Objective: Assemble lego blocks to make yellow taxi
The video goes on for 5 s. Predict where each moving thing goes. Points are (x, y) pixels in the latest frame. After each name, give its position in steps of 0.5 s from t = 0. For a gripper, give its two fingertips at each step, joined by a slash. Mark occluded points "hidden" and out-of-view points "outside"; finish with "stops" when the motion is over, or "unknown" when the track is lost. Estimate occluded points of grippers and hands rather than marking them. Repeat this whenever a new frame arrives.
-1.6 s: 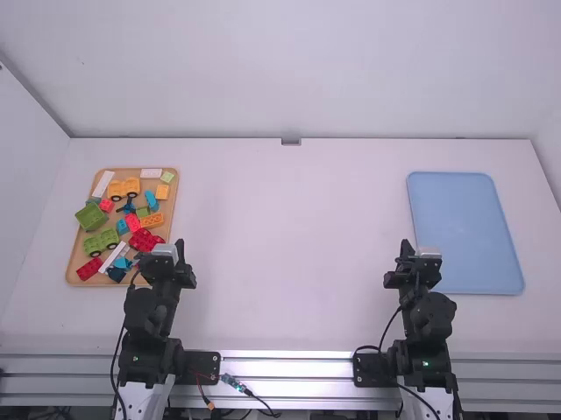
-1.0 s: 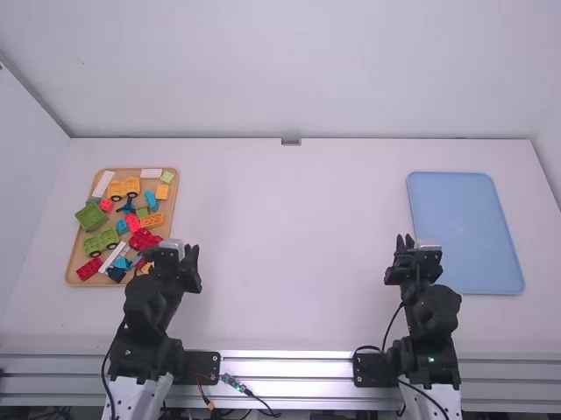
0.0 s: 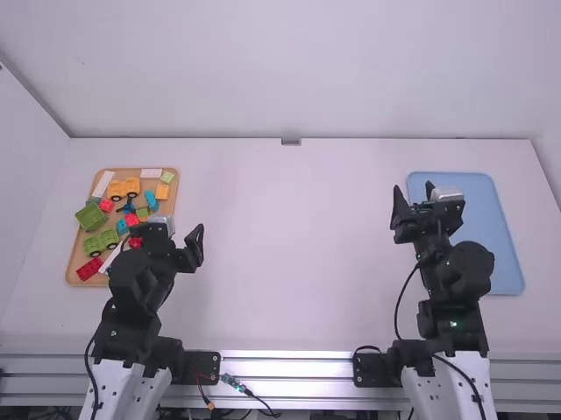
robot's left gripper: (174, 225)/(201, 226) (164, 224)/(198, 220) (164, 214)/(200, 203) (150, 181)/(184, 163) (116, 166)/(144, 142) (110, 190)/(130, 164) (114, 192)/(128, 163) (129, 187)/(142, 158) (120, 202)/(131, 173) (117, 197)/(125, 170) (117, 195)/(124, 168)
robot's right gripper: (395, 186)/(424, 182) (377, 185)/(414, 179) (368, 194)/(407, 188) (368, 194)/(407, 188) (368, 195)/(407, 189) (367, 195)/(407, 189) (367, 196)/(406, 191) (367, 197)/(407, 191) (367, 196)/(407, 191) (359, 198)/(398, 191) (360, 199)/(400, 192)

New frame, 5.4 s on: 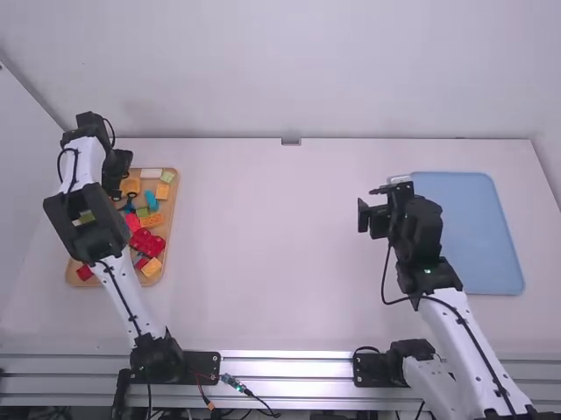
yellow lego car base: (124, 188) (124, 188) (124, 188) (124, 188) (123, 188) (123, 188) (121, 187) (119, 186) (111, 180) (144, 172) (183, 163)
robot's left gripper: (117, 195)/(125, 168) (116, 193)/(125, 166) (126, 199)/(135, 174) (127, 198)/(135, 177) (126, 199)/(133, 178) (126, 198)/(131, 176) (128, 197)/(131, 182) (126, 196)/(130, 181) (119, 192)/(124, 176) (130, 185)/(138, 171) (189, 169)/(202, 158)

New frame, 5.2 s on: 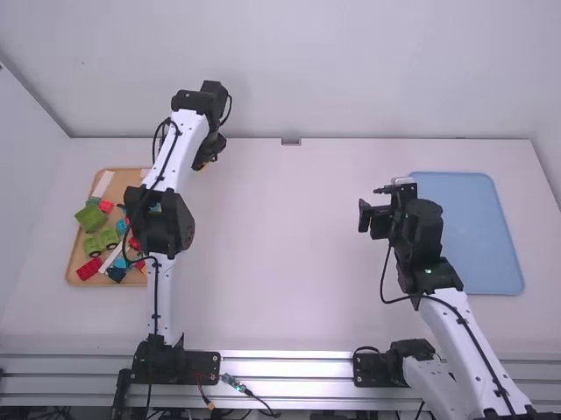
yellow lego car base: (202, 158) hidden hidden (272, 253) (274, 263) (272, 267) (272, 268) (266, 269) stops
robot's left gripper: (194, 166)/(207, 154) (206, 181)/(222, 170) (237, 225)/(255, 232) (262, 253)/(265, 270) (265, 250)/(265, 269) (264, 258)/(263, 277) (264, 256)/(264, 278) (265, 250)/(264, 284) (260, 254)/(260, 288) (240, 202)/(258, 235) (144, 216)/(182, 208)
robot's right gripper: (360, 200)/(399, 195) (359, 200)/(398, 195) (356, 201)/(395, 195) (355, 202)/(394, 195) (353, 202)/(392, 196) (353, 202)/(392, 196) (353, 202)/(392, 196) (353, 202)/(392, 196) (353, 204)/(391, 197) (353, 204)/(391, 197) (348, 206)/(385, 197)

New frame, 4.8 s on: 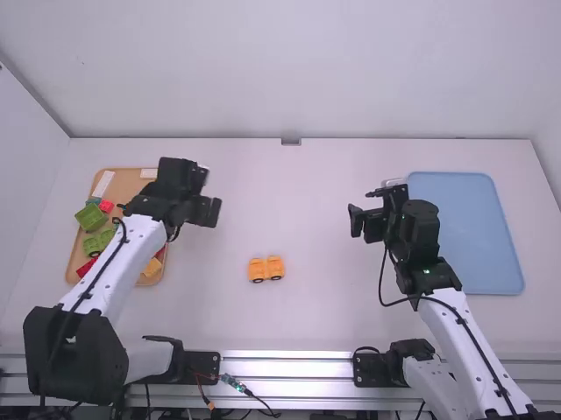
robot's left gripper: (179, 199)/(215, 208) (125, 235)/(157, 212) (123, 222)/(151, 196) (126, 193)/(161, 178) (132, 161)/(167, 158) (132, 177)/(162, 176) (142, 185)/(165, 184) (149, 186)/(168, 185) (153, 191)/(171, 190) (155, 192)/(169, 192) (158, 194)/(168, 194)

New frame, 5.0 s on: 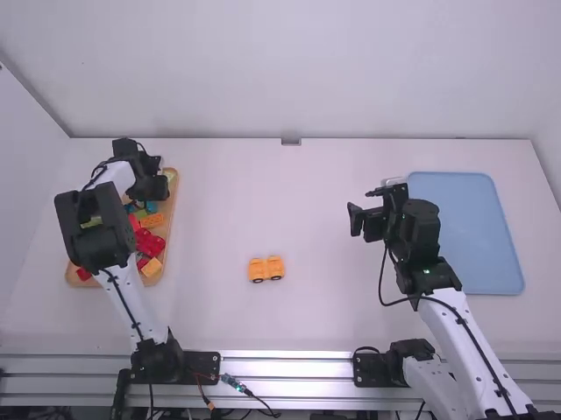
small yellow lego brick: hidden hidden hidden (238, 208) (263, 210) (282, 216) (285, 218) (285, 218) (285, 219) (284, 220) (292, 214)
robot's left gripper: (158, 194)/(168, 194) (158, 194)/(167, 193) (156, 189)/(165, 188) (195, 191)/(203, 192) (263, 209)/(267, 216) (282, 216)/(285, 225) (284, 217)/(285, 226) (283, 218)/(285, 227) (283, 217)/(285, 226) (283, 217)/(285, 226) (277, 203)/(285, 234)
robot's right gripper: (348, 204)/(385, 196) (348, 204)/(385, 196) (348, 203)/(386, 195) (332, 195)/(365, 182) (304, 215)/(313, 187) (286, 230)/(282, 202) (285, 234)/(279, 212) (285, 230)/(280, 213) (285, 227)/(282, 213) (285, 223)/(283, 215) (291, 219)/(289, 210)

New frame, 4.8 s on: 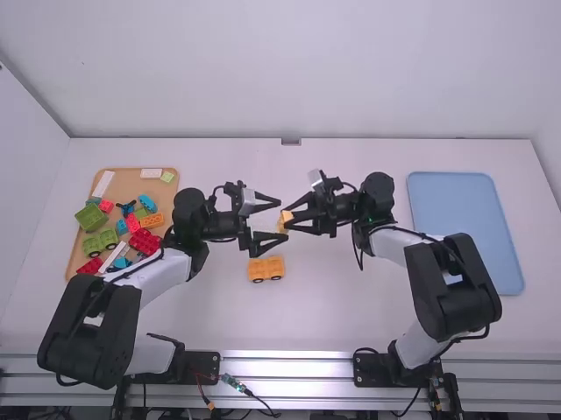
small yellow lego brick: (284, 222) (304, 201) (304, 215) (311, 235) hidden hidden (325, 269) (322, 272) stops
robot's left gripper: (280, 202)/(287, 235) (273, 205)/(282, 233) (275, 210)/(281, 240) (262, 198)/(270, 225) (258, 195)/(267, 223) (256, 195)/(265, 224) (256, 194)/(265, 224) (245, 191)/(256, 219) (242, 193)/(253, 220) (249, 226)/(252, 259) (258, 241)/(255, 280)
robot's right gripper: (285, 224)/(283, 215) (304, 203)/(304, 194) (304, 201)/(305, 194) (303, 233)/(309, 228) (316, 256)/(320, 248) (317, 264)/(320, 256) (317, 271)/(321, 263) (312, 274)/(316, 263) (310, 282)/(320, 252) (296, 255)/(308, 220) (305, 261)/(319, 228)

